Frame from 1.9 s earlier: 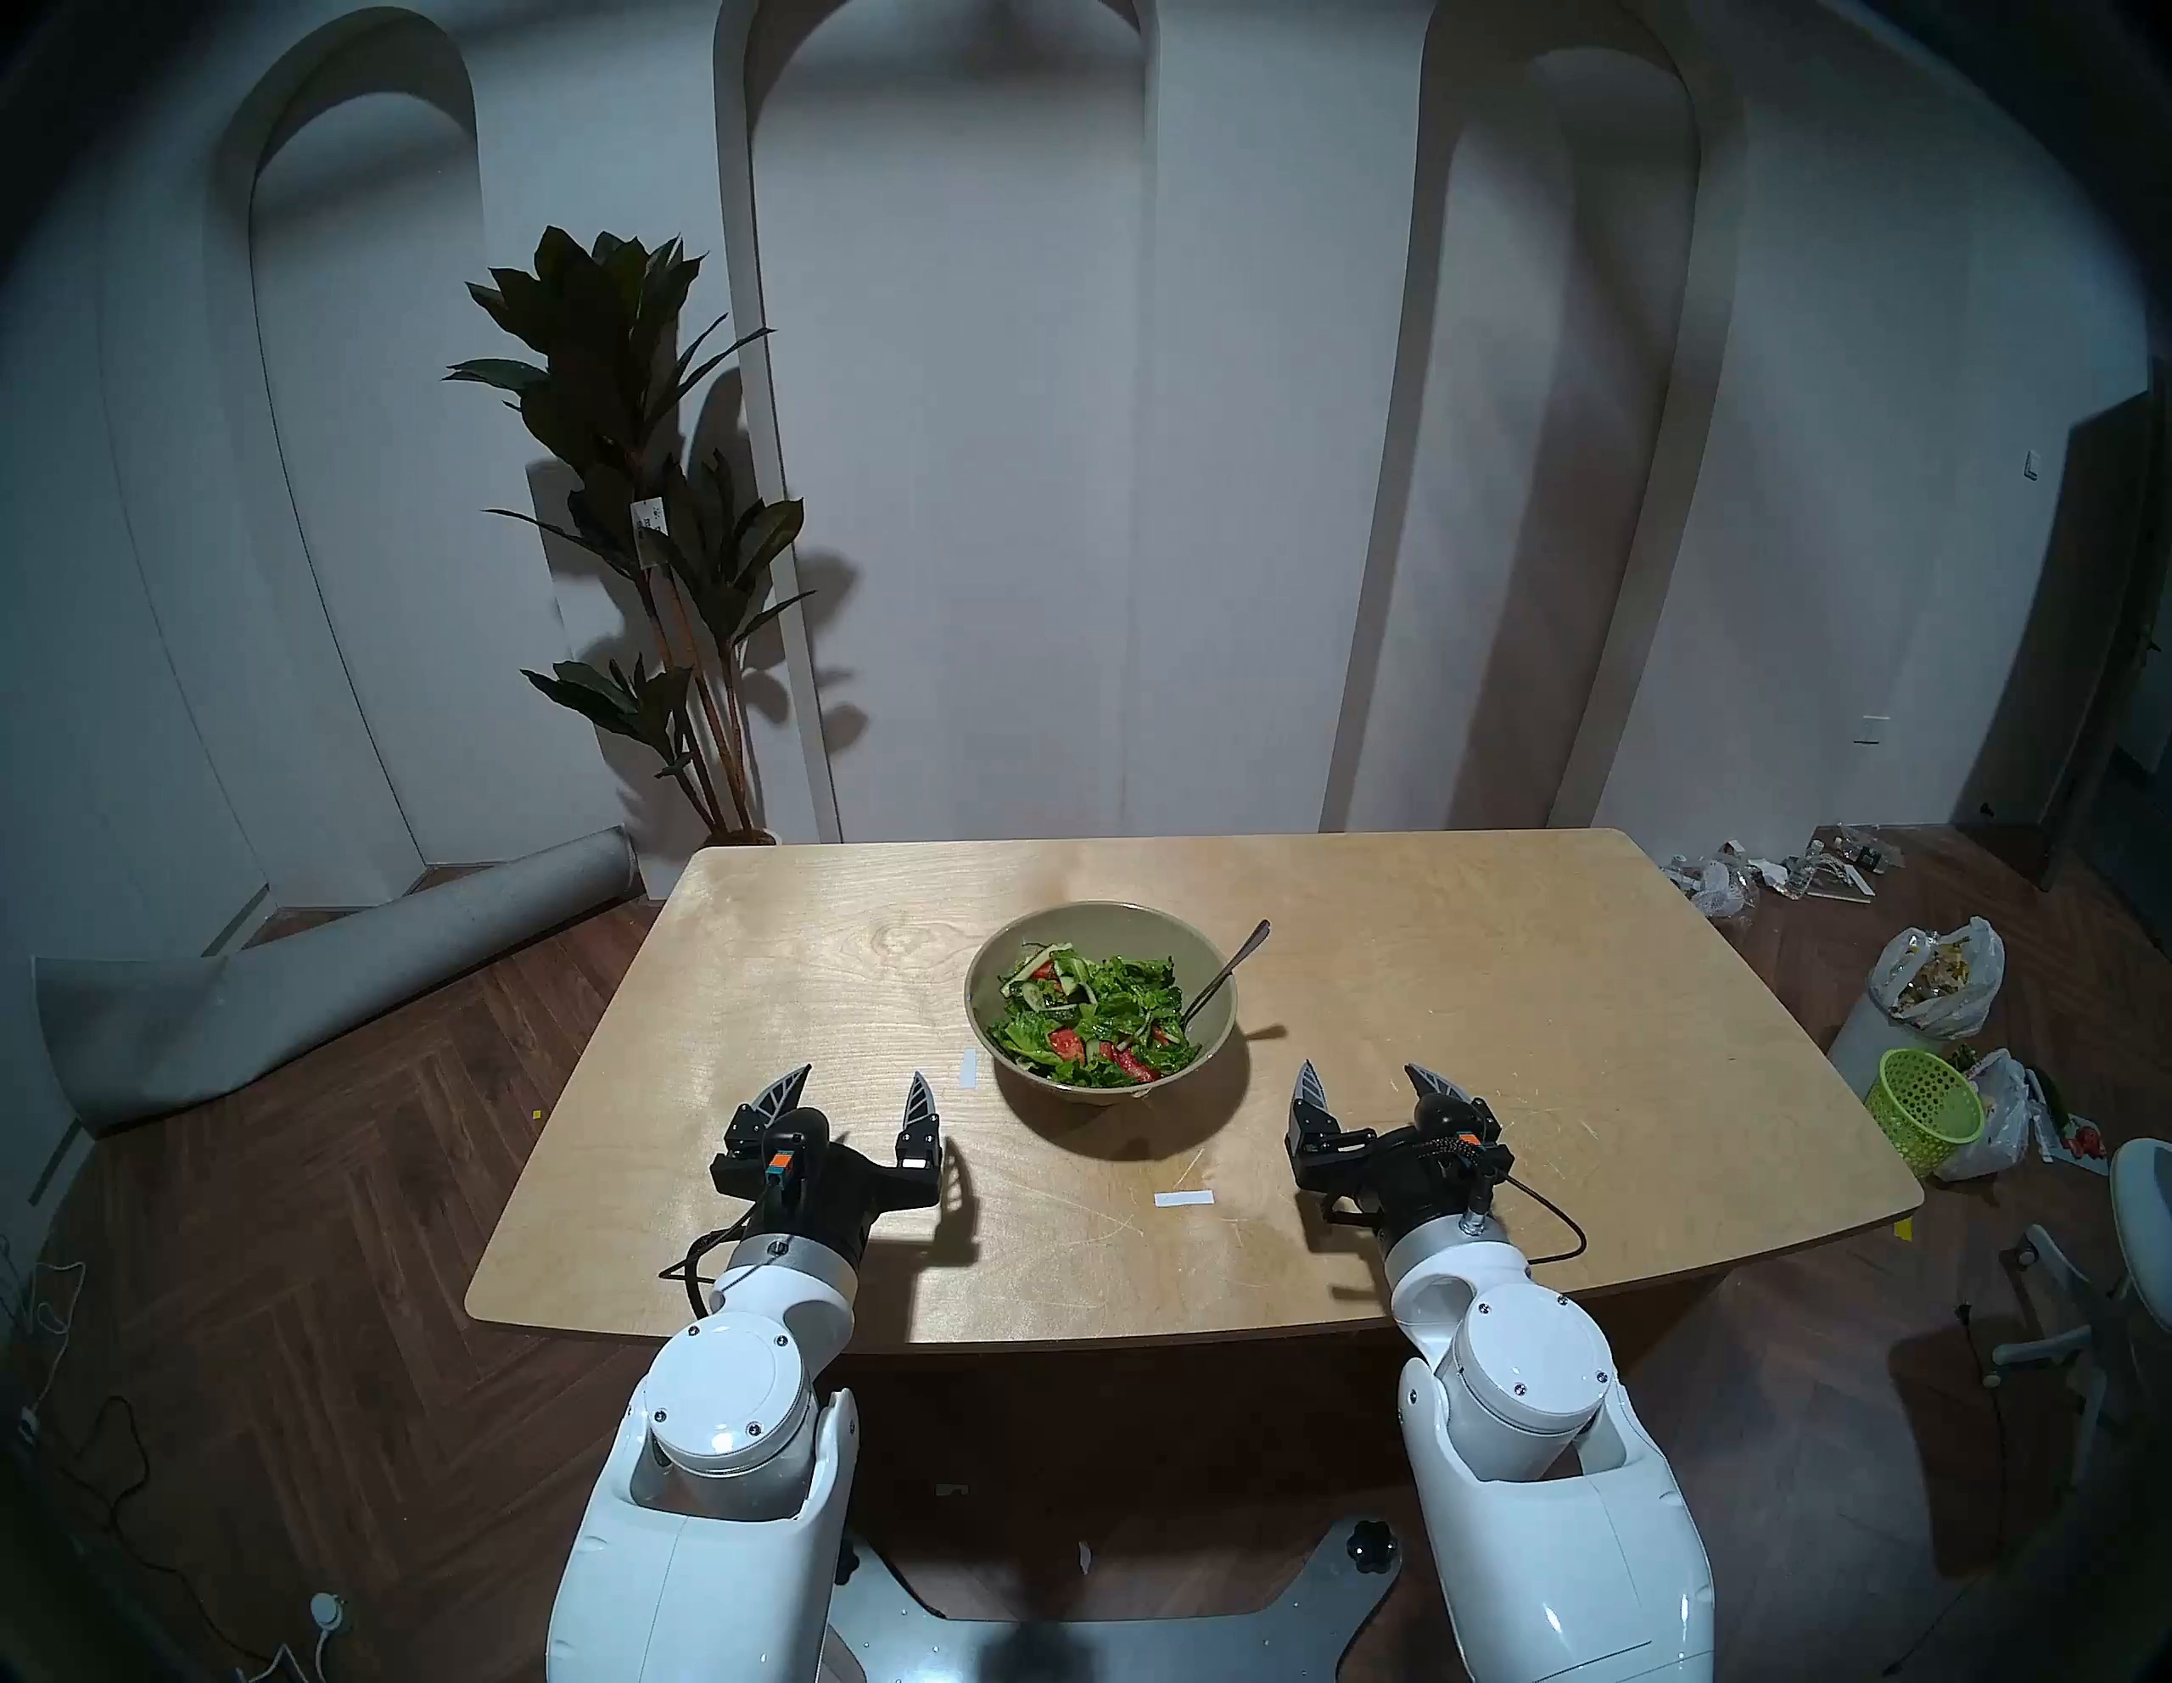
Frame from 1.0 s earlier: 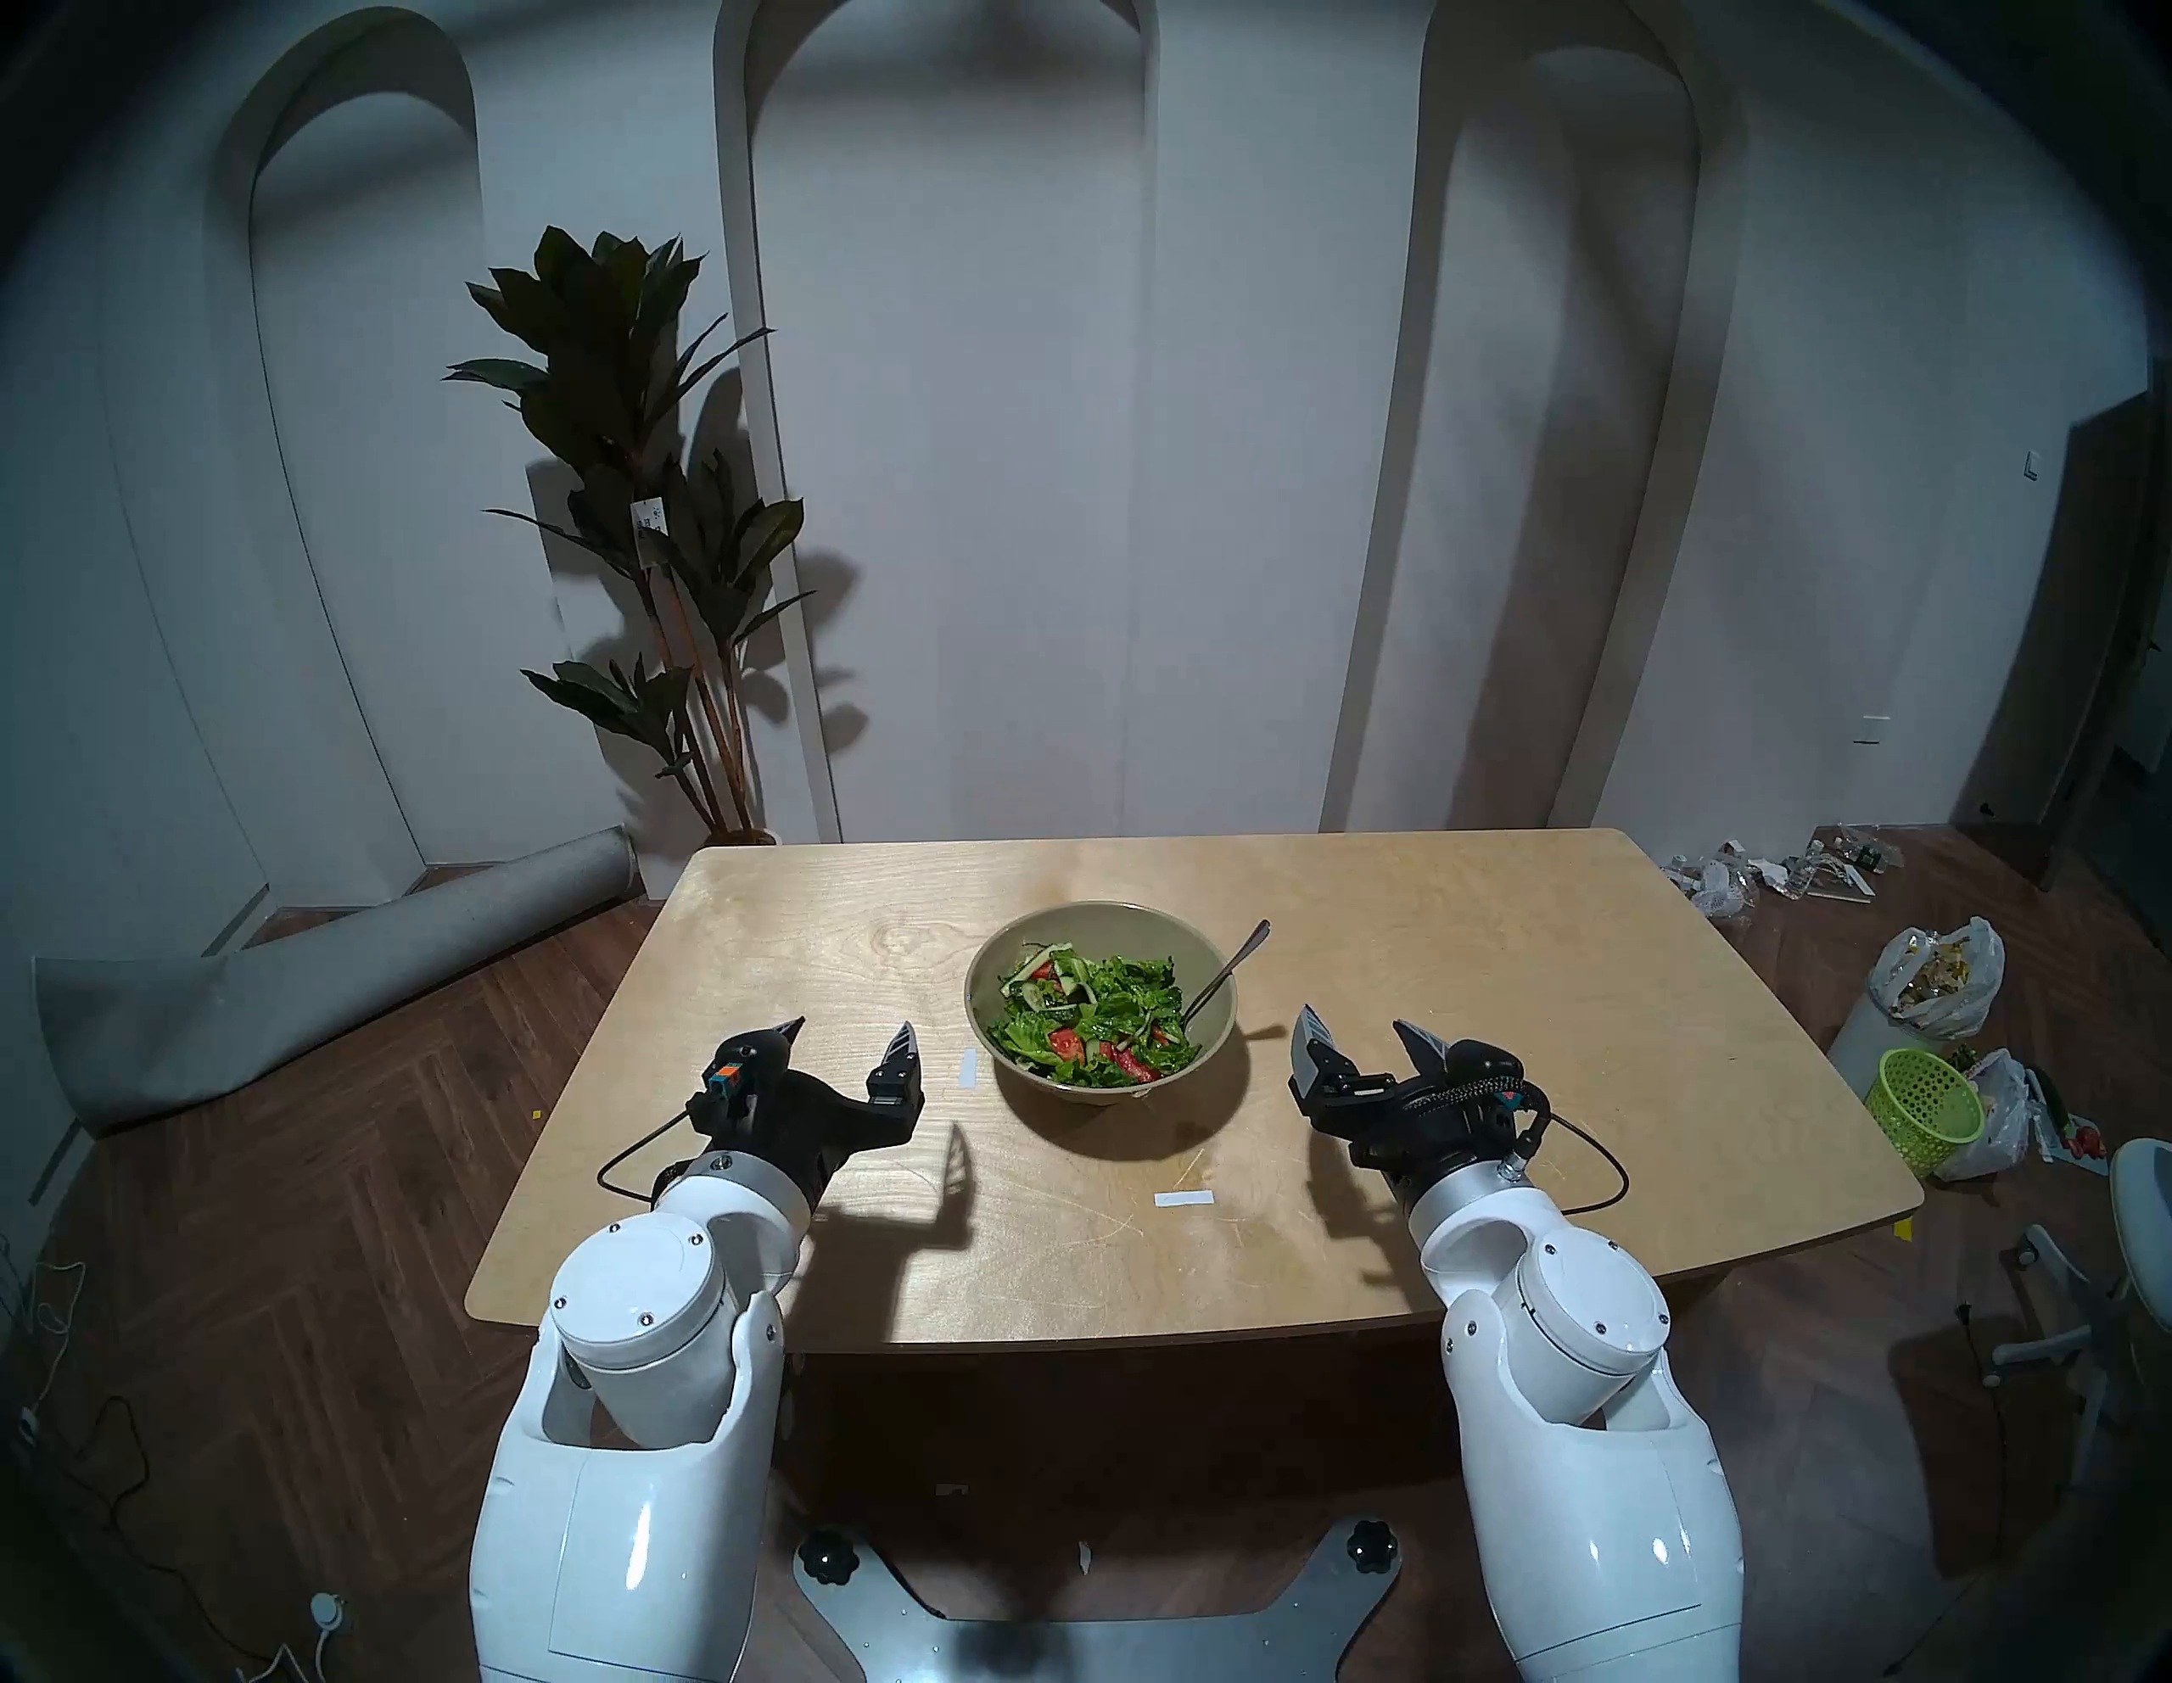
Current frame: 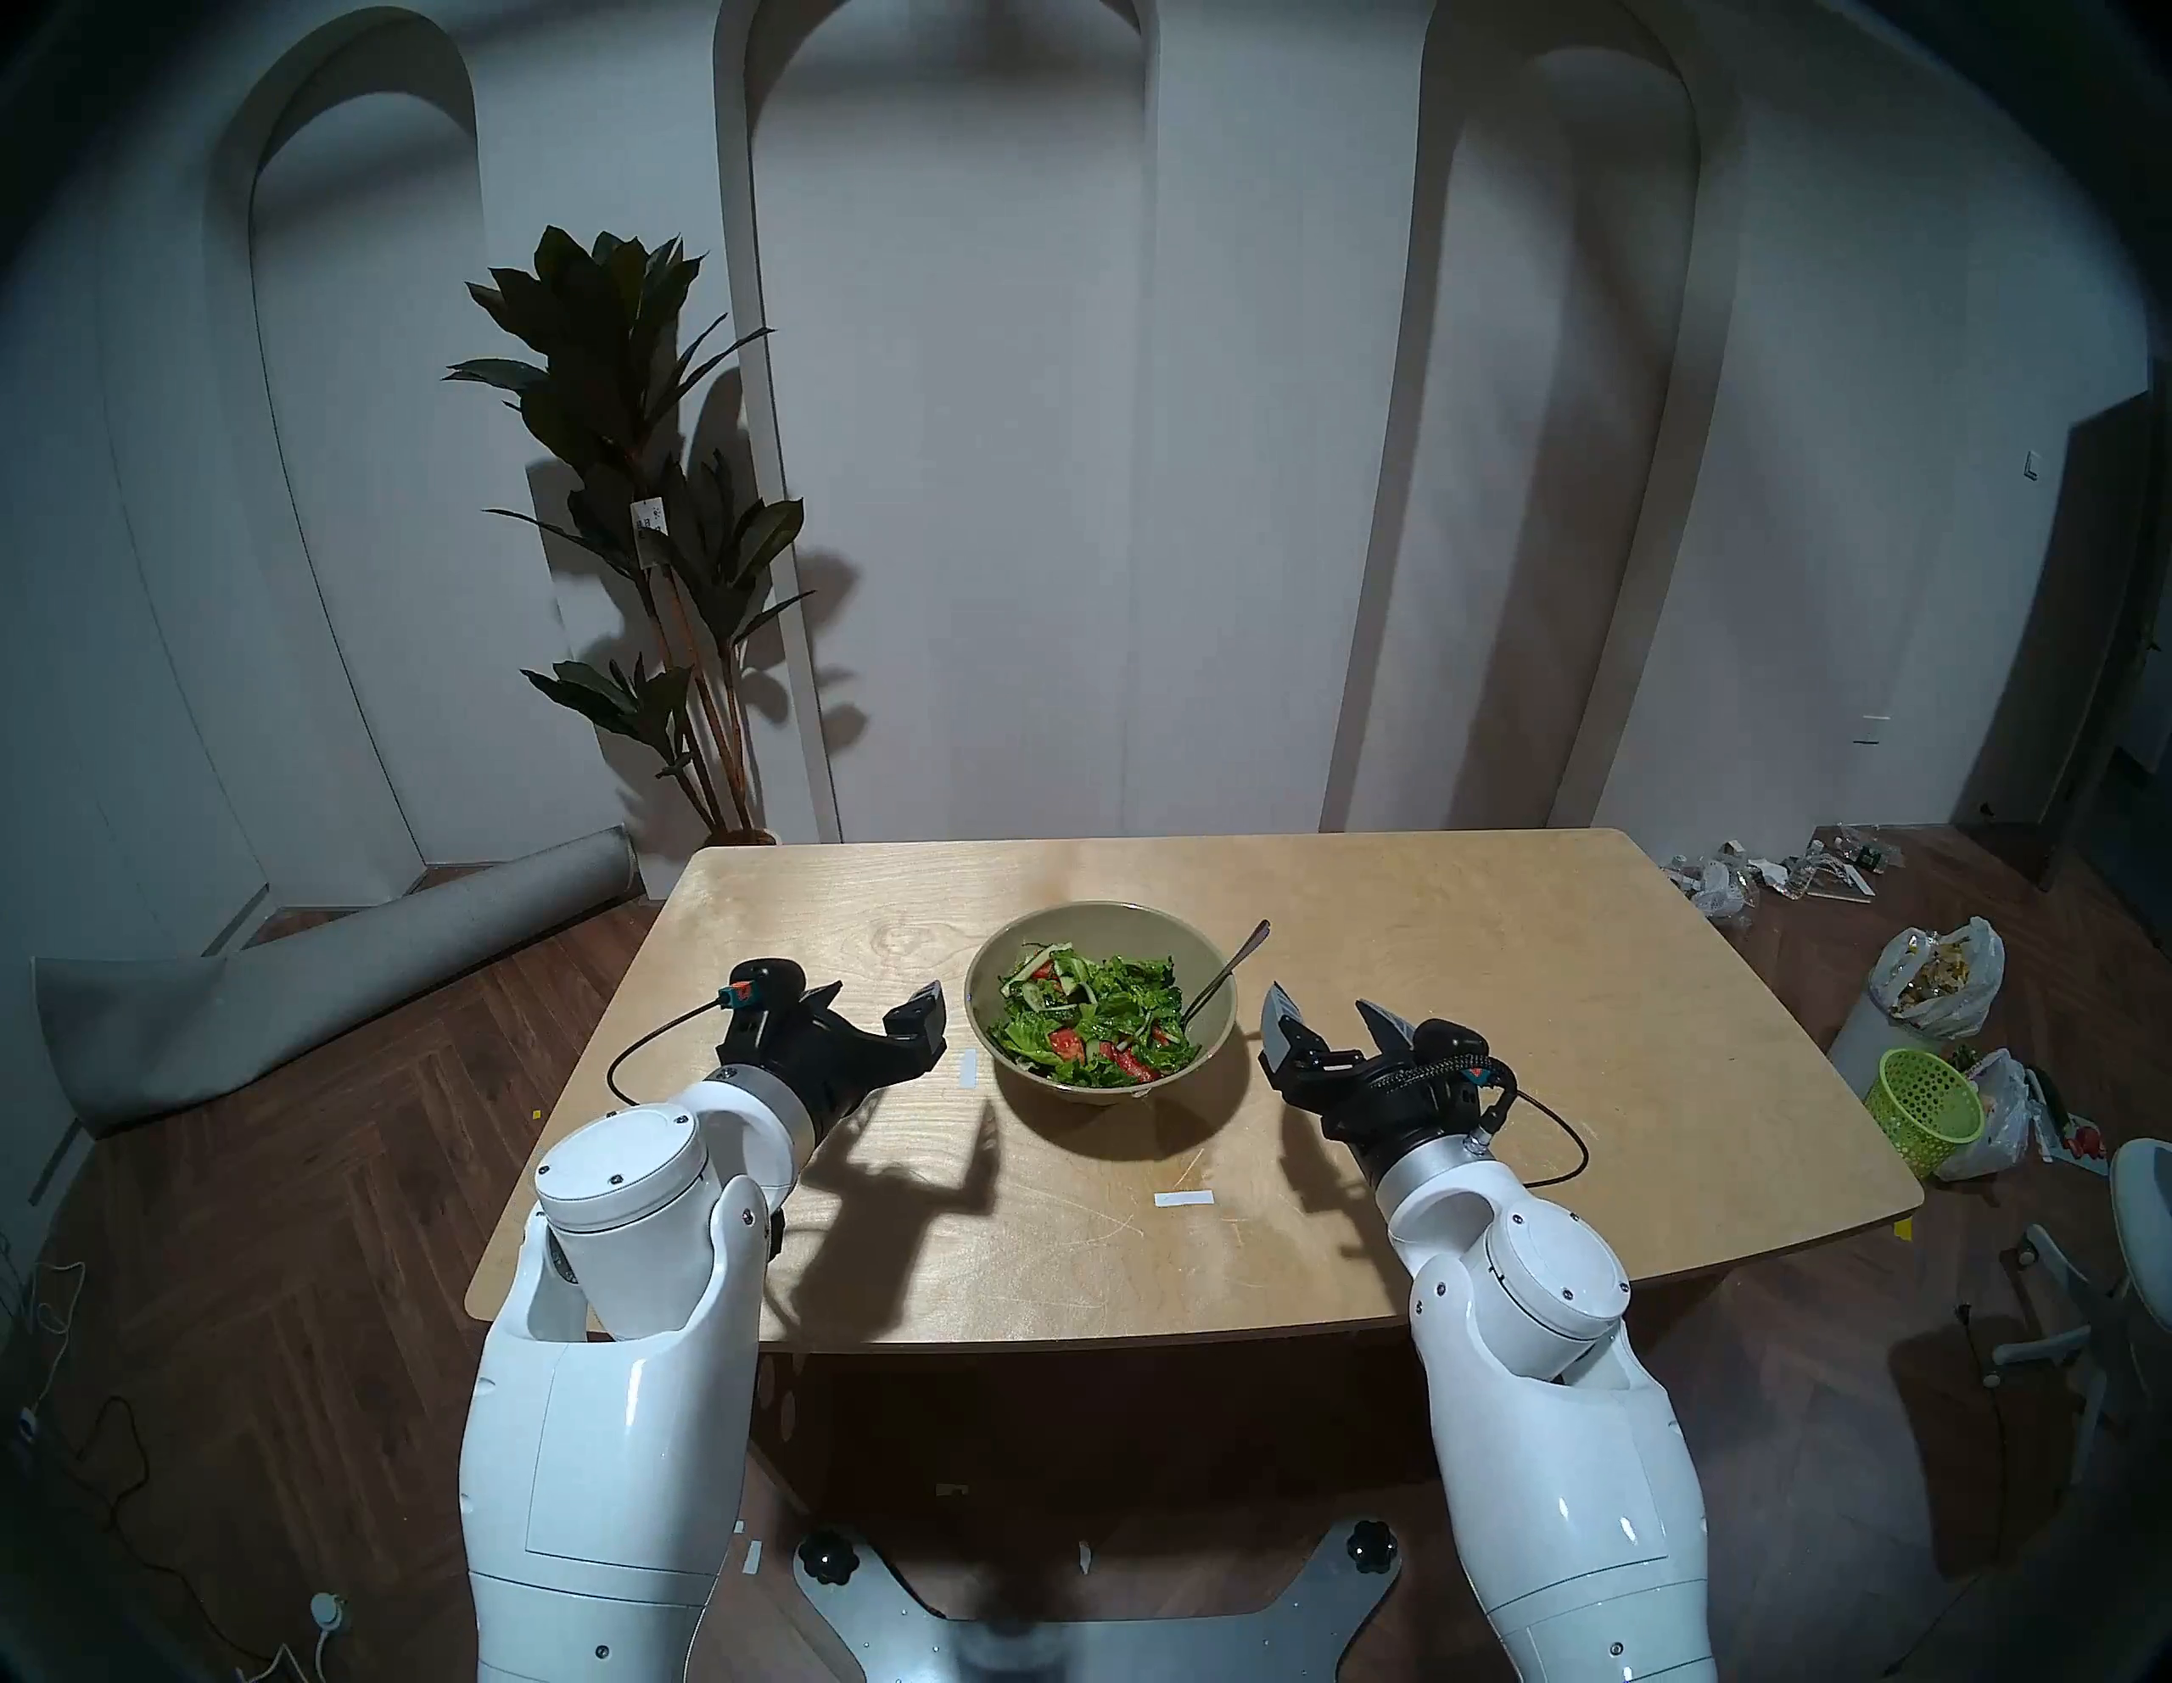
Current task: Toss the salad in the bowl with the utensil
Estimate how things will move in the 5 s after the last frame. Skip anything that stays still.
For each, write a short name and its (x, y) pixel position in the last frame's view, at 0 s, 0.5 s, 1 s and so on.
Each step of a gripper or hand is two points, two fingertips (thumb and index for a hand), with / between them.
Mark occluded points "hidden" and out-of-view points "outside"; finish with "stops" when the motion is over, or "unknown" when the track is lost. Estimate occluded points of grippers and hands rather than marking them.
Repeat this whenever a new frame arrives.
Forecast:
robot's left gripper: (840, 986)/(933, 984) (811, 981)/(905, 973) (814, 984)/(907, 974) (799, 985)/(893, 973) (779, 988)/(873, 973) (781, 988)/(874, 972) (793, 986)/(886, 973) (794, 985)/(887, 972) (790, 989)/(882, 973) (749, 997)/(841, 976) (720, 1008)/(812, 982)
robot's right gripper: (1357, 1006)/(1275, 993) (1328, 957)/(1247, 945) (1289, 936)/(1211, 927) (1258, 914)/(1180, 909) (1252, 906)/(1175, 900) (1245, 919)/(1186, 912) (1252, 940)/(1190, 930) (1220, 936)/(1217, 935) stops

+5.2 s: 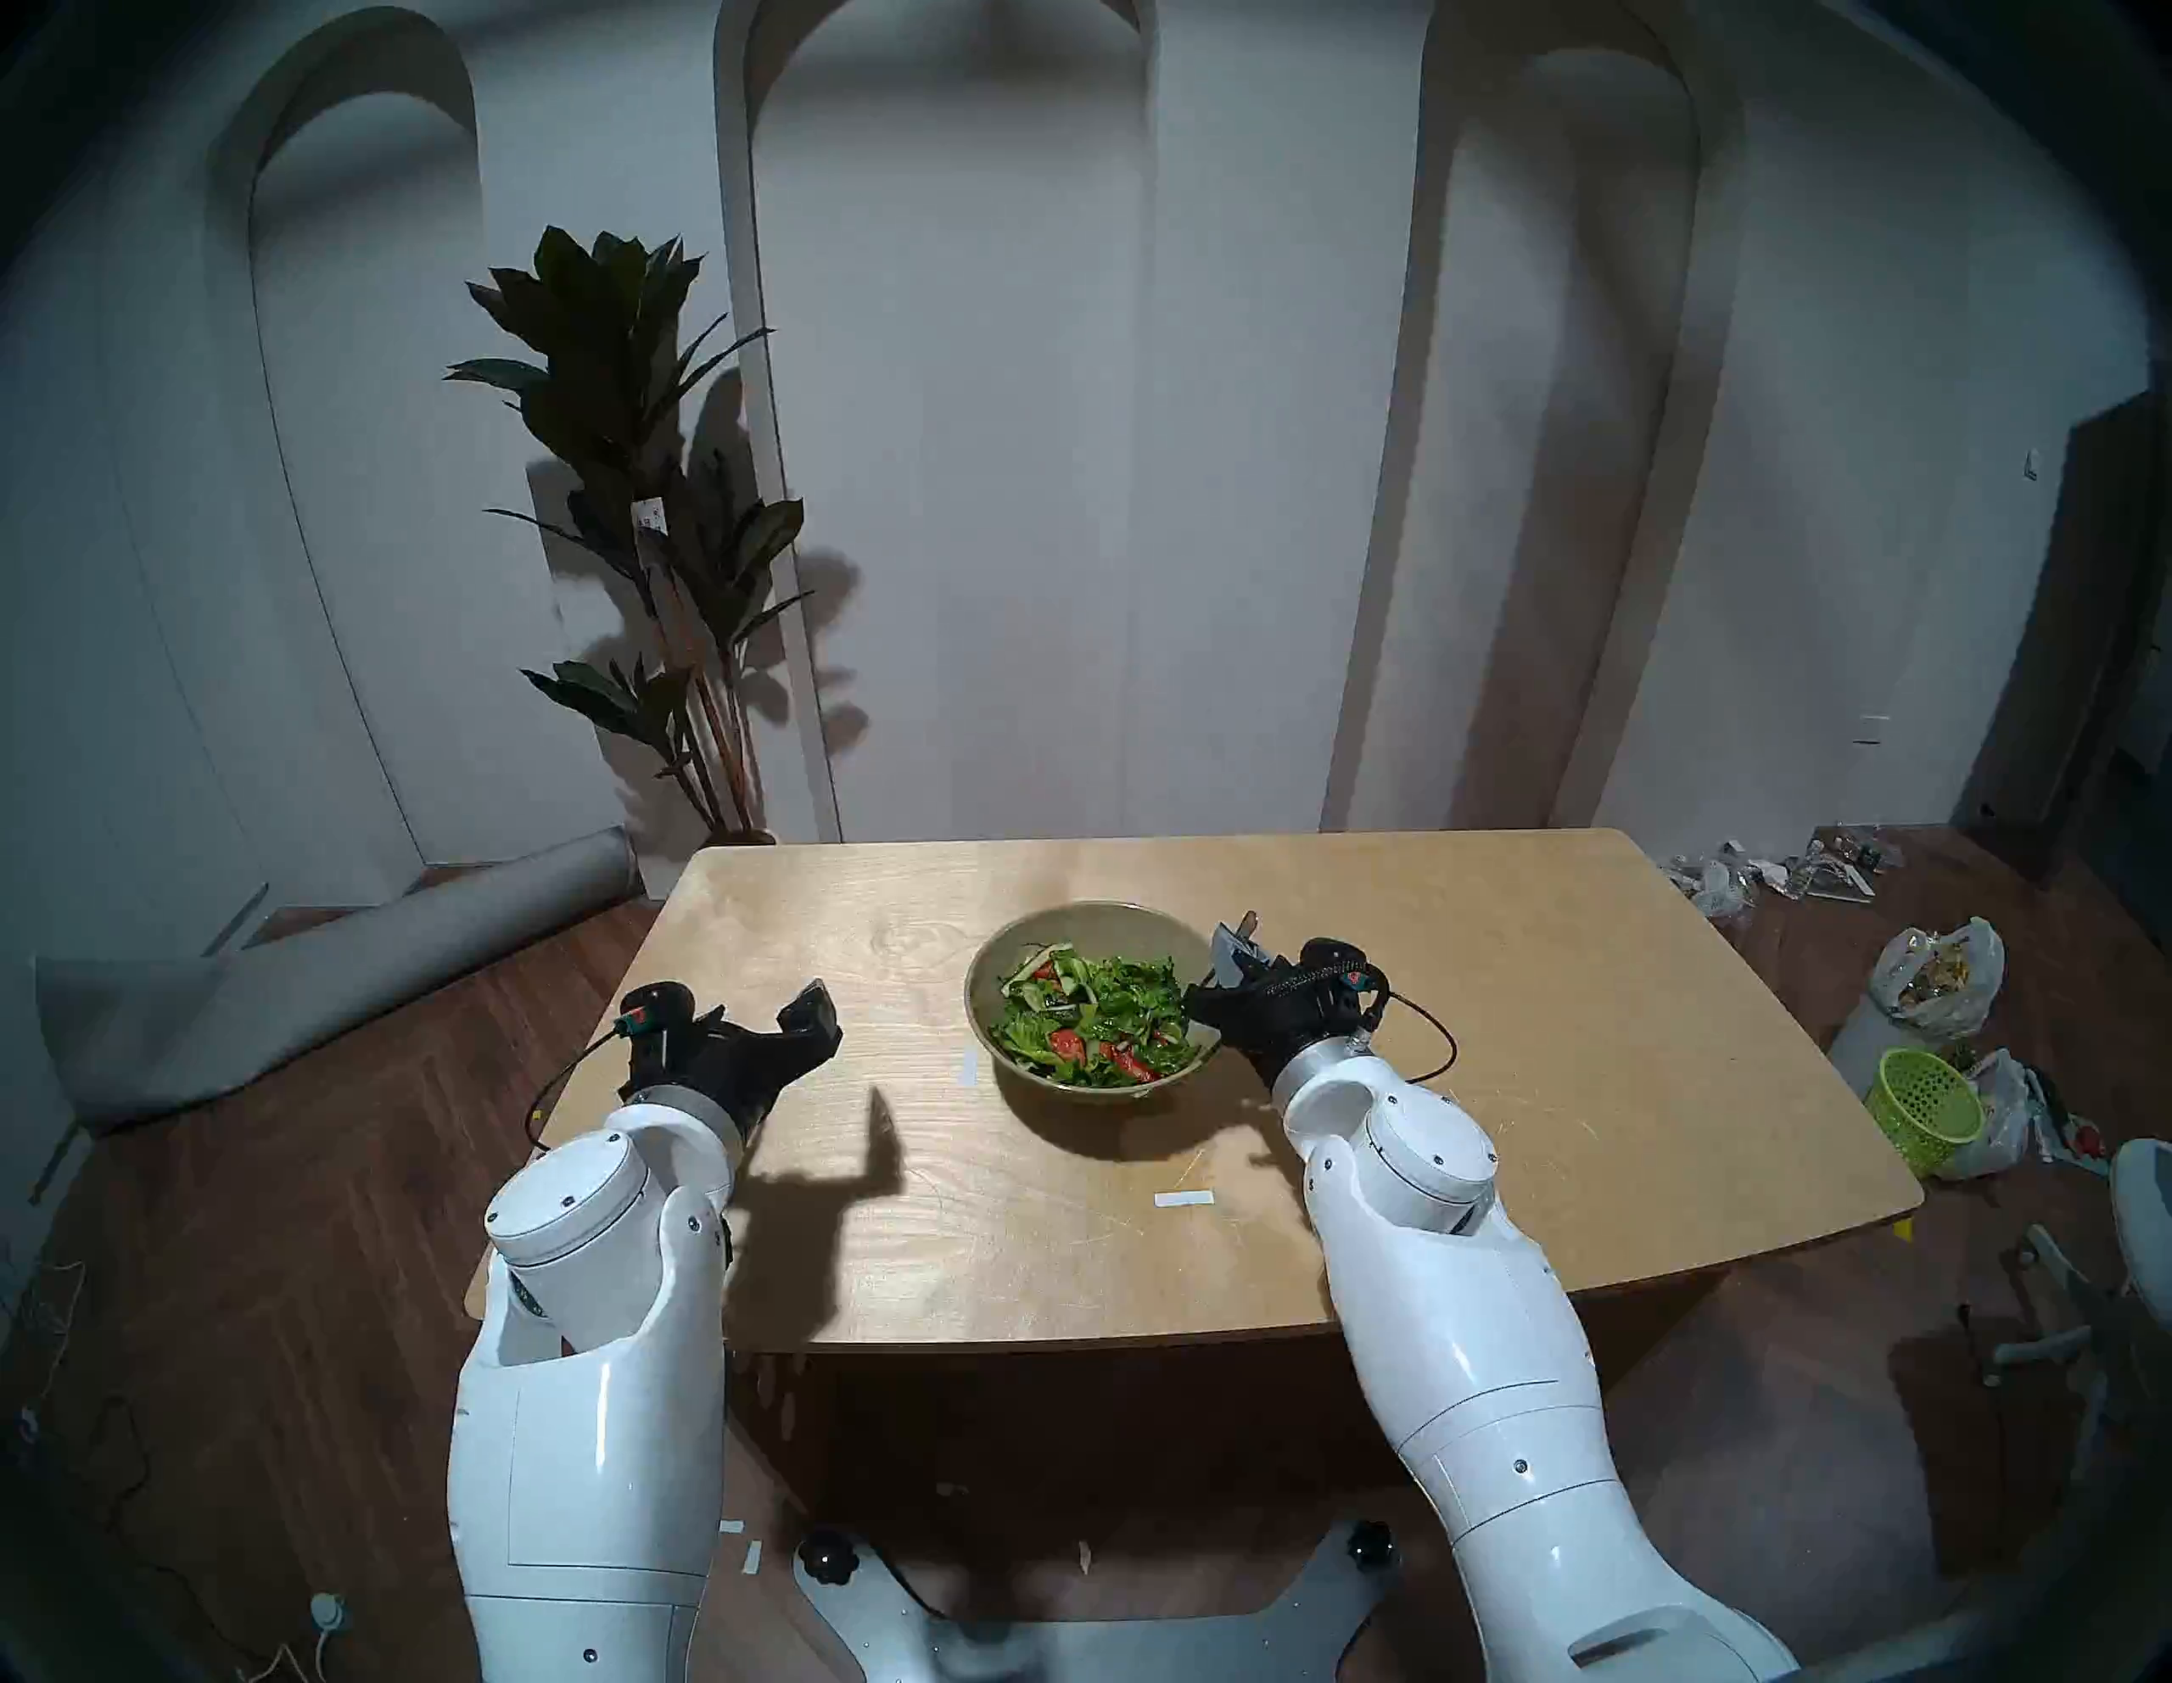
green bowl of salad: (1099, 1001) (1099, 1001) (1099, 1001) (1099, 1001) (1099, 1001) (1099, 1001) (1094, 997) (1074, 989) (1045, 984) stops
metal spoon: (1201, 981) (1201, 981) (1191, 979) (1178, 964) (1167, 943) (1184, 925) (1217, 938) (1182, 933) (1151, 889) (1139, 914) (1136, 908)
robot's left gripper: (721, 1009)/(812, 982) (740, 1011)/(831, 985) (751, 1008)/(842, 985) (740, 1011)/(831, 988) (754, 1010)/(846, 988) (774, 1007)/(866, 988) (790, 1009)/(883, 992) (741, 1016)/(834, 992) (725, 1020)/(817, 991) (764, 1017)/(854, 992) (704, 986)/(791, 952)
robot's right gripper: (1218, 934)/(1215, 934) (1218, 934)/(1215, 934) (1213, 933)/(1210, 933) (1189, 925)/(1187, 925) (1183, 901)/(1181, 900) (1205, 872)/(1202, 872) (1240, 909)/(1237, 909) (1176, 896)/(1174, 896) (1156, 830)/(1154, 830) (1148, 858)/(1145, 858) (1149, 839)/(1147, 838)

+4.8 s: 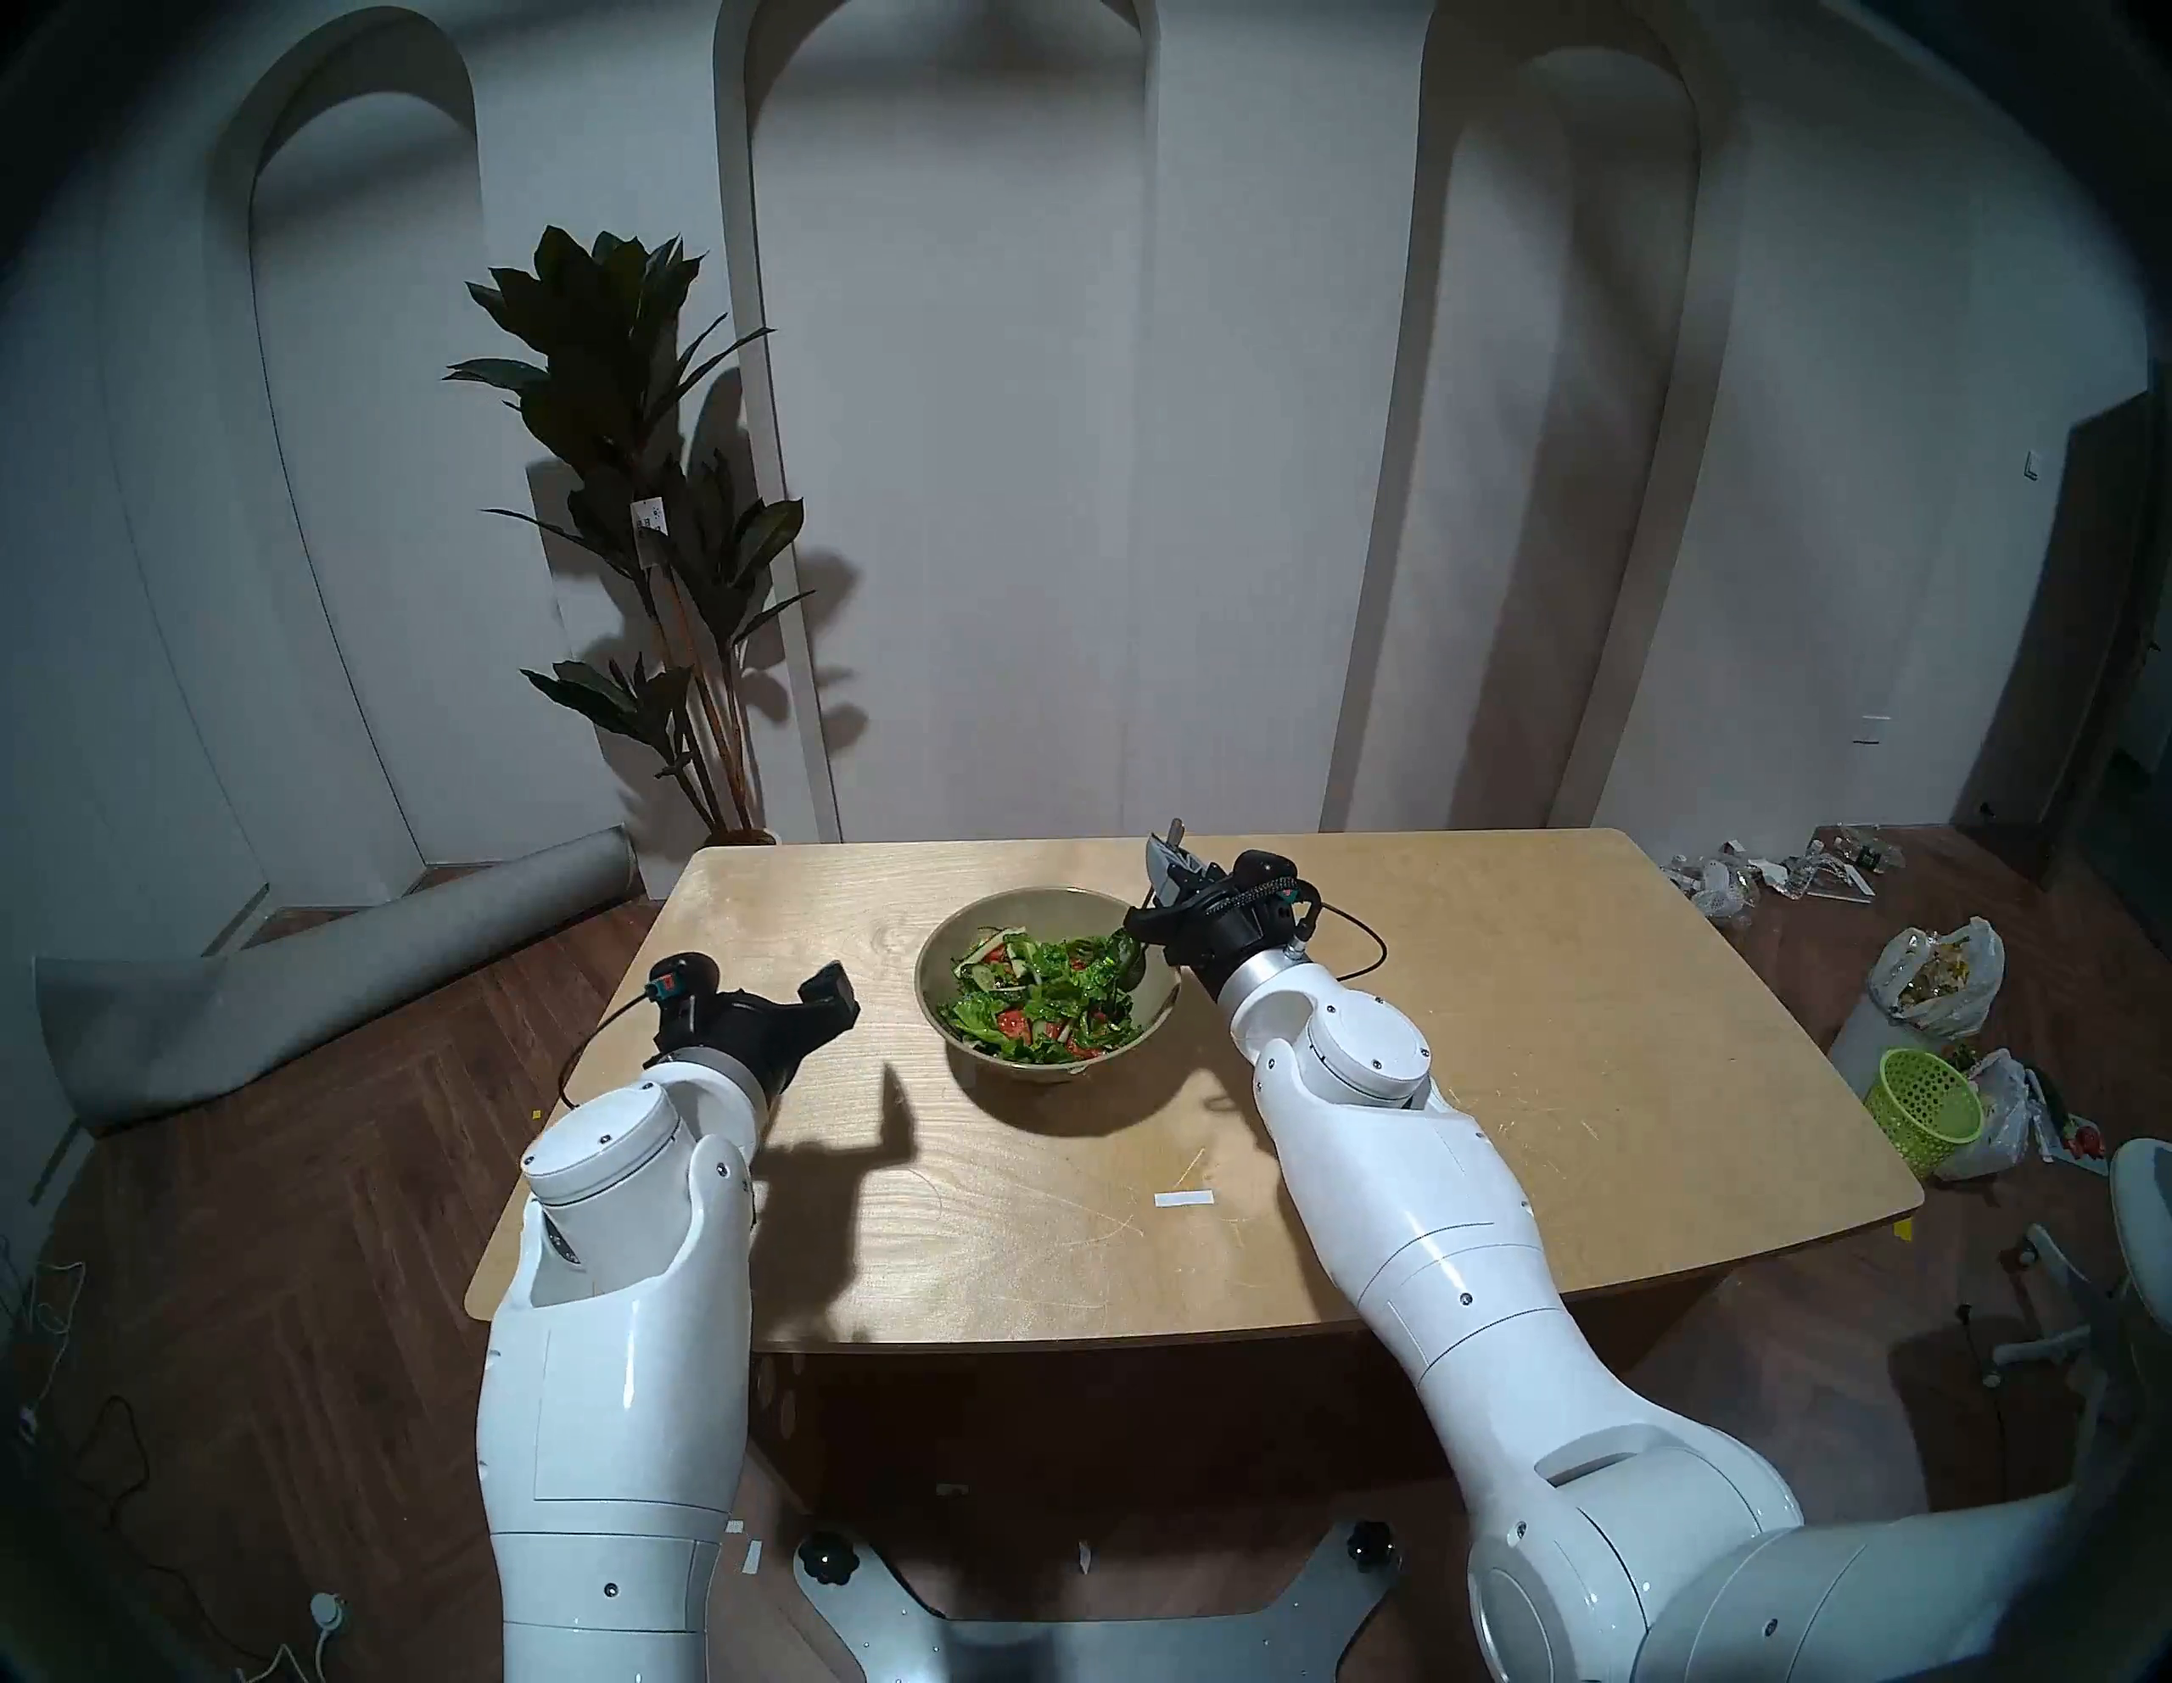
metal spoon: (1140, 903) (1130, 916) (1106, 909) (1059, 903) (1072, 911) (1086, 920) (1093, 925) (1075, 917) (1090, 892) (1083, 892) (1032, 932)
robot's left gripper: (738, 991)/(826, 962) (660, 1002)/(745, 958) (613, 1020)/(693, 967) (594, 1036)/(671, 979) (625, 1034)/(702, 980) (620, 1040)/(698, 988) (607, 1040)/(683, 985) (625, 1038)/(701, 983) (641, 1038)/(716, 984) (619, 1054)/(693, 998) (580, 1079)/(652, 1019)
robot's right gripper: (1150, 842)/(1147, 842) (1126, 857)/(1124, 856) (1079, 852)/(1076, 852) (1067, 840)/(1065, 839) (1127, 822)/(1125, 822) (1094, 882)/(1092, 882) (1061, 870)/(1059, 870) (1060, 865)/(1058, 865) (1130, 812)/(1128, 812) (1055, 820)/(1053, 821) (968, 878)/(966, 879)

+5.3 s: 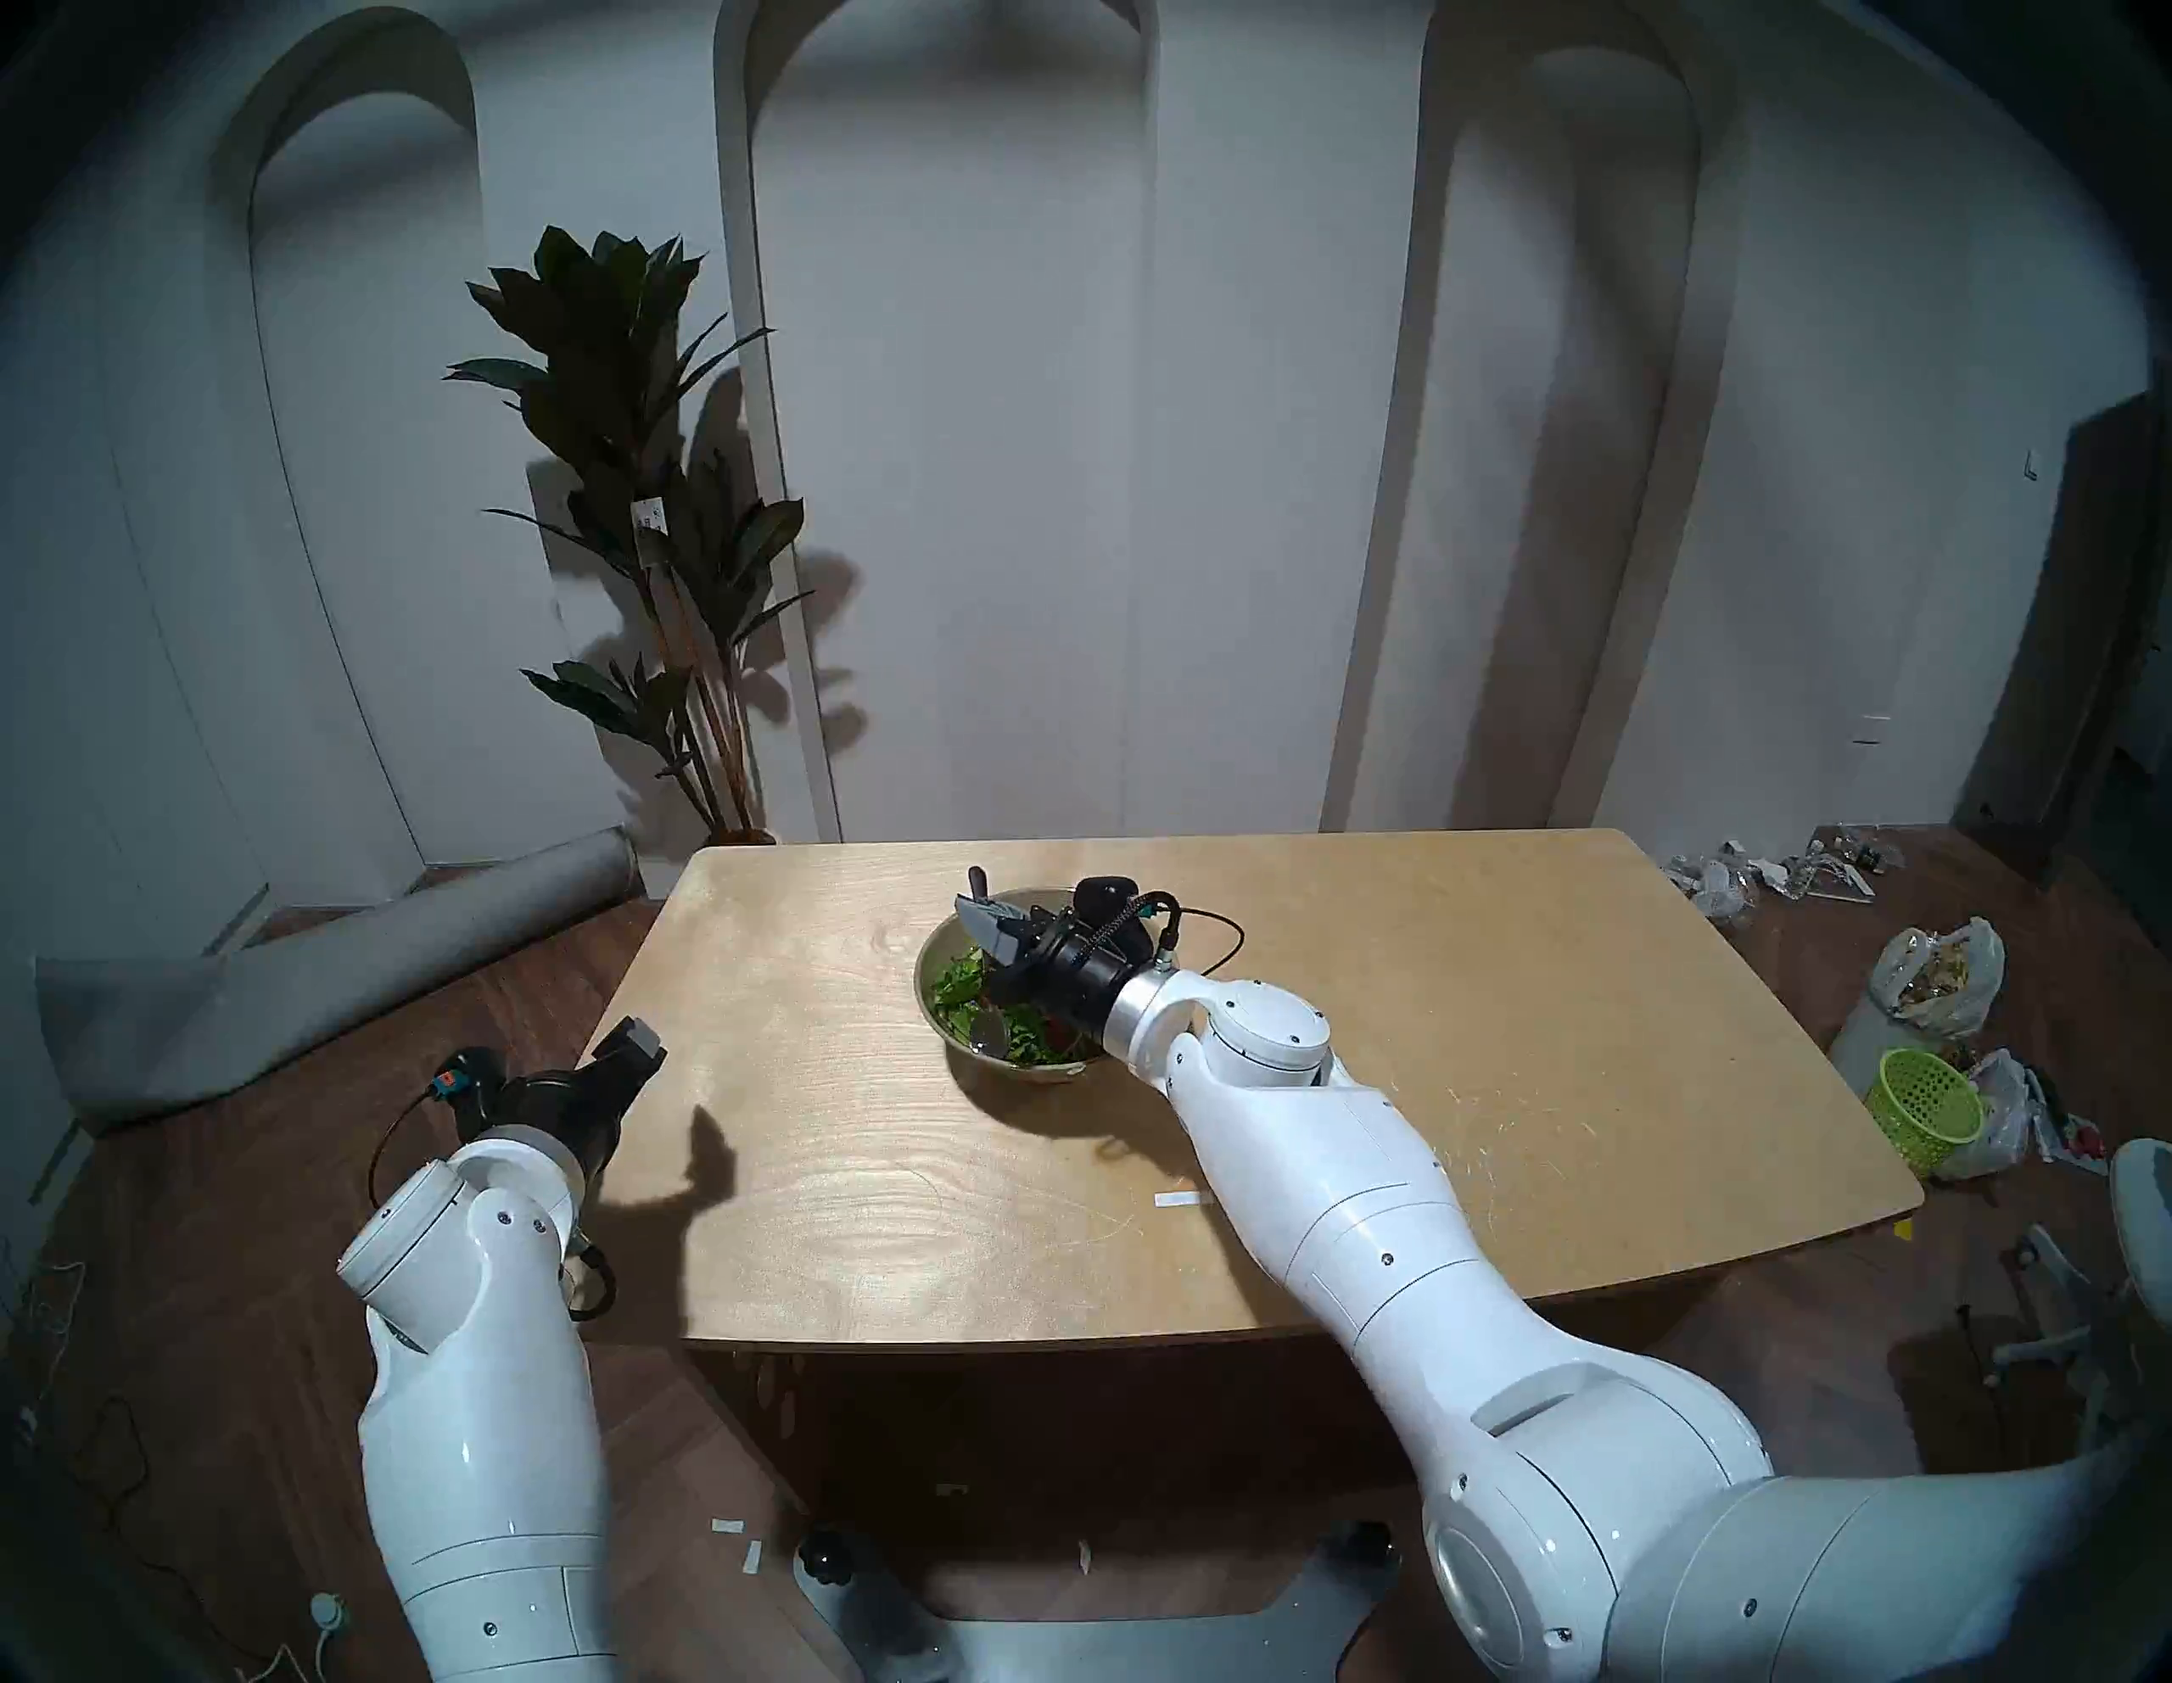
metal spoon: (1001, 957) (1005, 967) (1069, 957) (1127, 909) (1157, 867) (1169, 866) (1180, 875) (1192, 880) (1214, 867) (1237, 853) (1233, 845)
robot's left gripper: (567, 1089)/(638, 1028) (586, 1091)/(656, 1030) (595, 1090)/(664, 1030) (605, 1081)/(674, 1022) (670, 1051)/(735, 995) (739, 993)/(796, 940) (821, 946)/(871, 896) (821, 927)/(865, 876) (840, 978)/(896, 935) (894, 948)/(959, 921) (900, 978)/(967, 957)
robot's right gripper: (955, 908)/(953, 909) (986, 905)/(983, 906) (1056, 896)/(1054, 897) (1090, 853)/(1088, 854) (1136, 804)/(1133, 805) (1162, 814)/(1160, 815) (1162, 828)/(1159, 828) (1204, 818)/(1202, 818) (1227, 803)/(1225, 803) (1258, 781)/(1256, 780) (1255, 785)/(1253, 785)

